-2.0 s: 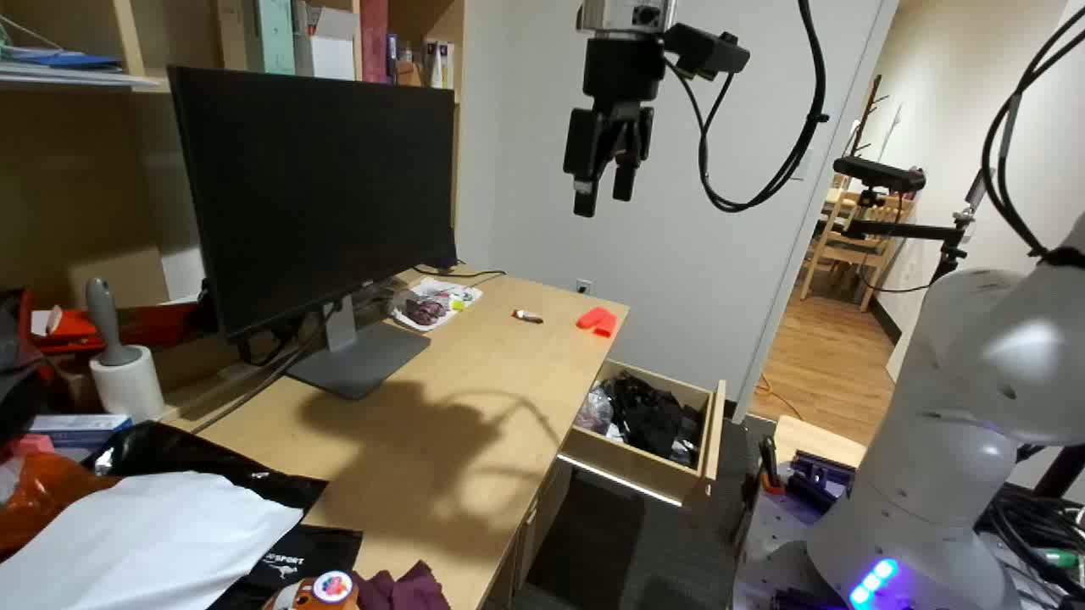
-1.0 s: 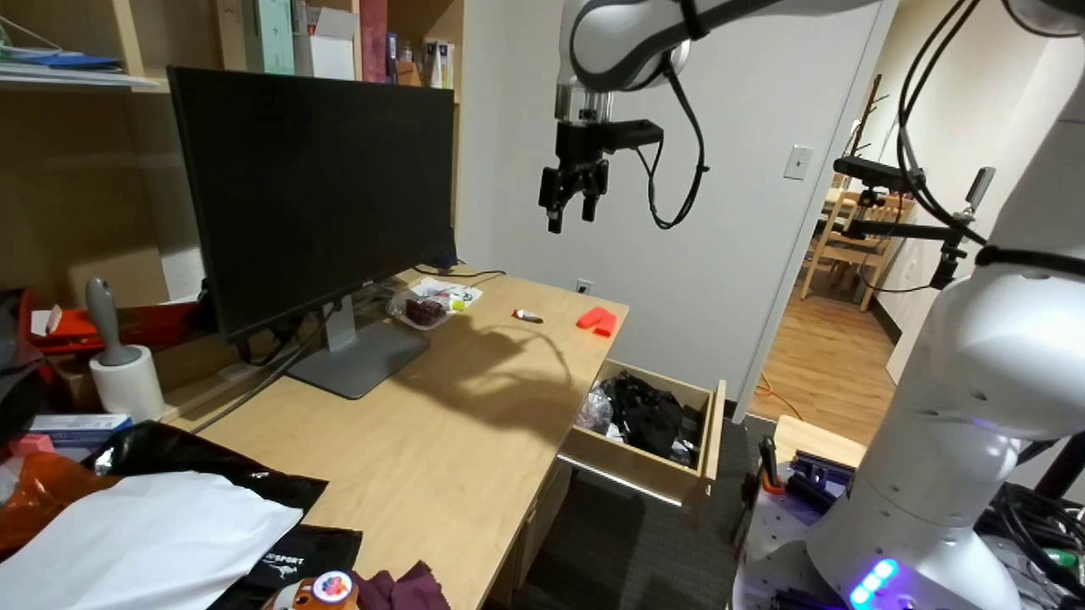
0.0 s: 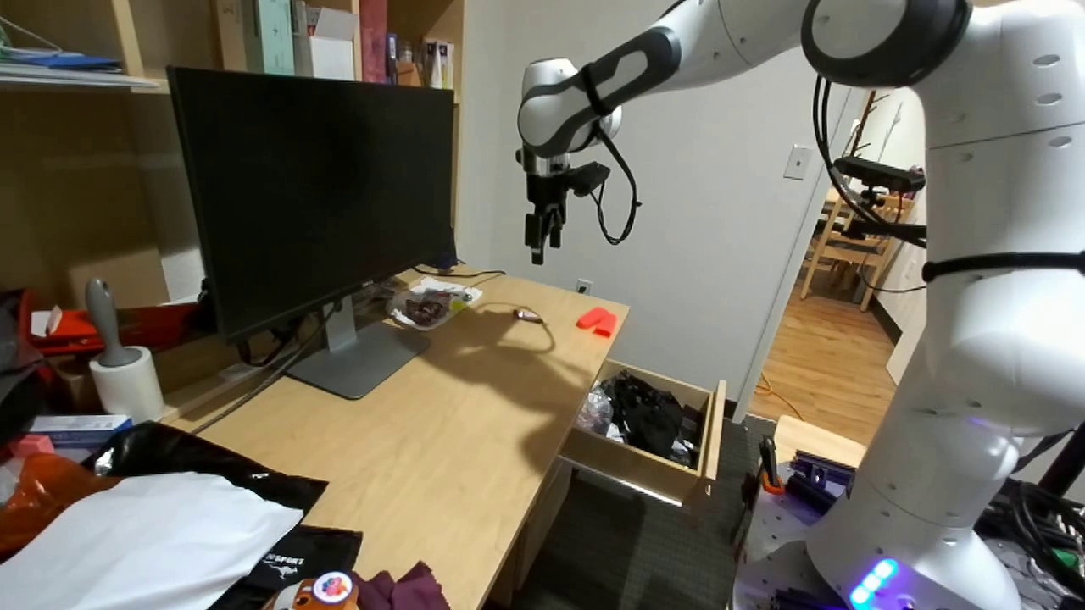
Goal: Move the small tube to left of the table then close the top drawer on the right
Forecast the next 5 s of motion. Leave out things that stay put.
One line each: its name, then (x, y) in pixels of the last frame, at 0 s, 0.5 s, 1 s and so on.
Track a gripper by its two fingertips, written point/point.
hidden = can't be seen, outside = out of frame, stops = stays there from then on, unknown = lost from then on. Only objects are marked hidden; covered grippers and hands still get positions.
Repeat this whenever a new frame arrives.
small tube with red cap: (527, 315) (527, 315) (527, 315) (527, 315) (527, 315) (527, 315) (527, 315) (526, 315) (526, 315) (508, 305) (492, 303)
gripper: (556, 247)/(540, 263) (547, 267)/(529, 284) (550, 281)/(533, 297) (539, 292)/(524, 306) (535, 296)/(520, 310) (537, 298)/(521, 312) (544, 313)/(529, 327) (536, 316)/(527, 326) (531, 319)/(529, 321) (516, 307)/(515, 308) (492, 307)/(492, 308)

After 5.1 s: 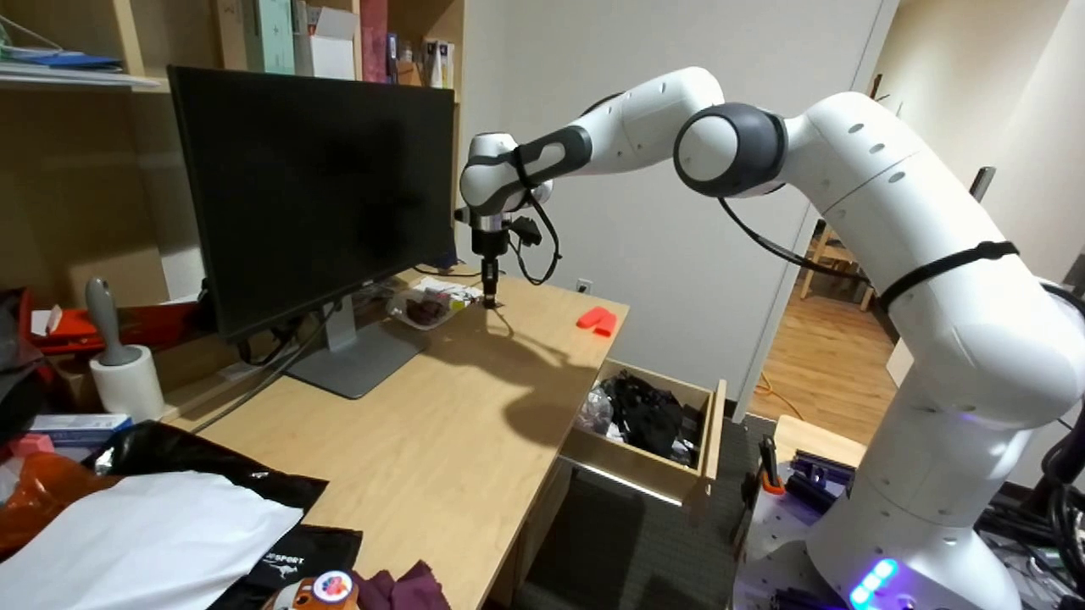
small tube with red cap: (490, 303) (491, 306) (473, 320) (464, 349) (465, 360) (462, 399) (449, 512) (439, 574) (433, 577) stops
gripper: (491, 307)/(491, 308) (495, 308)/(495, 309) (474, 324)/(474, 325) (468, 355)/(471, 356) (474, 360)/(475, 361) (468, 388)/(471, 389) (456, 517)/(461, 517) (450, 550)/(455, 550) (425, 550)/(430, 551) (416, 568)/(427, 569) (389, 560)/(433, 569)

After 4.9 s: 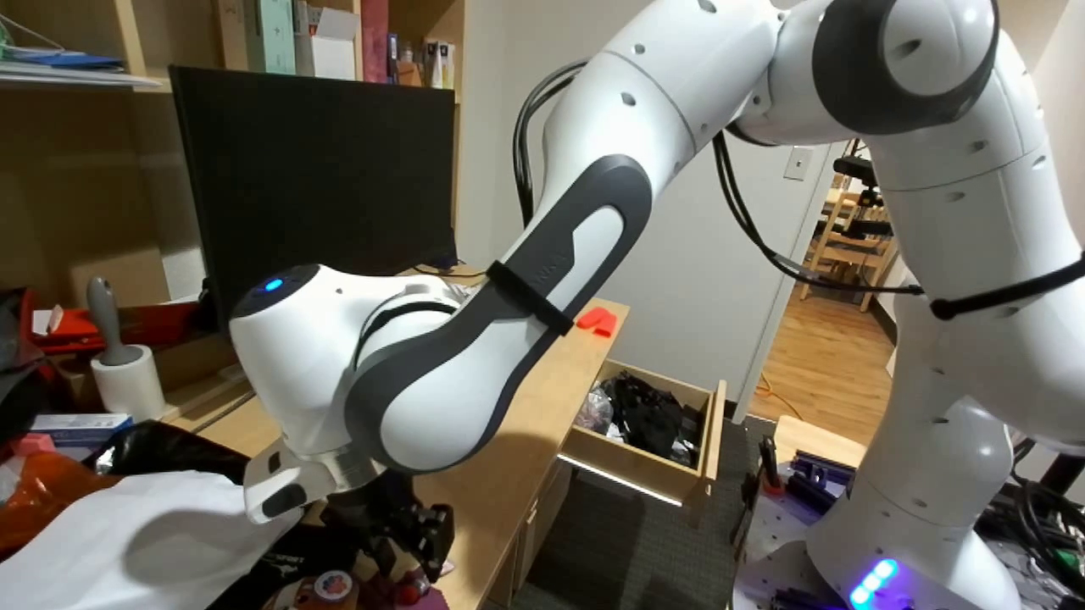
gripper: (394, 565)/(434, 572) (420, 455)/(472, 479) (529, 390)/(560, 415) (603, 337)/(620, 358) (601, 332)/(615, 354) (604, 291)/(598, 312) (659, 287)/(644, 304) (668, 293)/(644, 307) (739, 353)/(706, 362) (767, 409)/(727, 406) (737, 404)/(699, 392)

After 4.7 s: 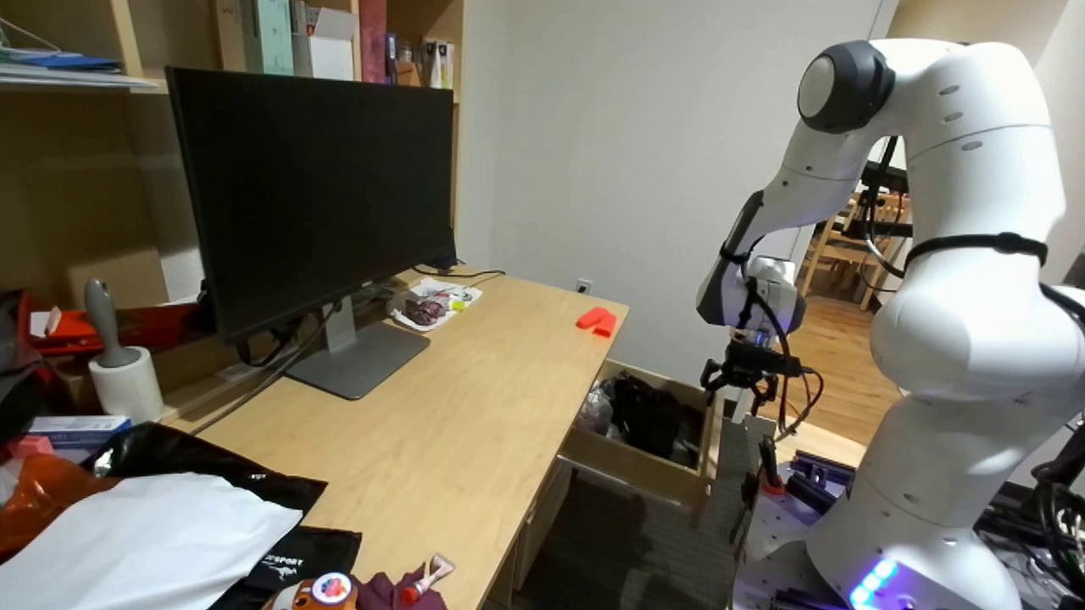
wooden drawer: (644, 432) (644, 432) (643, 432) (642, 432) (637, 431) (611, 423) (583, 415) (579, 413) (576, 412) (573, 411) (564, 410)
gripper: (751, 413)/(711, 404) (739, 398)/(701, 387) (735, 402)/(697, 395) (730, 405)/(693, 396) (716, 405)/(682, 393) (681, 396)/(649, 382) (680, 392)/(646, 379) (725, 401)/(687, 394) (698, 402)/(661, 398) (677, 416)/(642, 409) (666, 420)/(633, 409)

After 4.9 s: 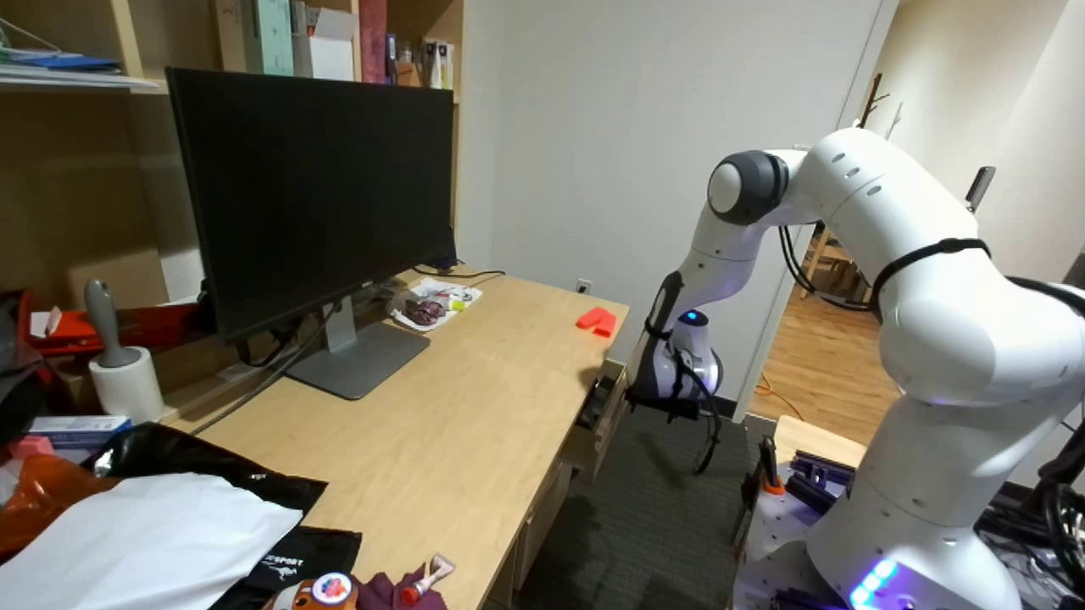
gripper: (668, 420)/(634, 410) (652, 407)/(620, 394) (634, 390)/(604, 376) (629, 384)/(600, 370) (633, 394)/(603, 382) (696, 395)/(661, 393) (692, 362)/(660, 369) (678, 344)/(653, 360) (653, 309)/(639, 332) (657, 287)/(654, 315) (660, 286)/(658, 314)

